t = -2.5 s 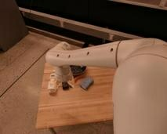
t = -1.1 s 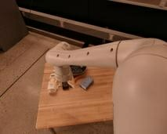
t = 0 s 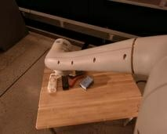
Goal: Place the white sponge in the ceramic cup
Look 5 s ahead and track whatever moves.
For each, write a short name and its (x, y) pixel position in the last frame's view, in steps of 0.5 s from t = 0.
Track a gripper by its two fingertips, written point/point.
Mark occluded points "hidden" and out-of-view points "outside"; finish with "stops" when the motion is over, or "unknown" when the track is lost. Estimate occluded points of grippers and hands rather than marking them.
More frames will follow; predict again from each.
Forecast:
robot's right gripper: (59, 76)/(75, 73) (57, 71)/(74, 67) (66, 70)/(83, 67) (67, 66)/(82, 65) (66, 63)/(81, 64) (74, 73)/(88, 75) (81, 75)/(94, 79) (82, 76)/(94, 82) (82, 75)/(94, 81) (84, 76)/(96, 81) (86, 78)/(98, 83)

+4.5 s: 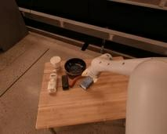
blue-grey sponge: (87, 83) (87, 83) (87, 83) (88, 83) (86, 77) (83, 71) (82, 71) (75, 63) (64, 53) (61, 51) (56, 50)
robot's right gripper: (84, 76)/(96, 81) (86, 78)/(98, 83) (85, 80)/(94, 84) (90, 80)/(92, 81) (89, 73)/(90, 73) (87, 67)/(87, 67) (85, 66)/(86, 66) (76, 57)/(77, 58) (64, 47)/(65, 47) (63, 46)/(64, 46) (54, 45)/(55, 45)

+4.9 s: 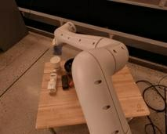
blue-grey sponge: (58, 50) (51, 52) (52, 49) (52, 53) (52, 53) (53, 53) (54, 54) (54, 55) stops
robot's right gripper: (57, 45)/(58, 45) (51, 47)/(52, 47) (52, 44)/(53, 44) (51, 49)/(52, 49) (51, 49)/(52, 48) (53, 47)/(54, 47) (54, 49)/(55, 49) (54, 50)/(55, 50) (50, 52)/(58, 49) (47, 52)/(61, 49) (47, 52)/(61, 48)

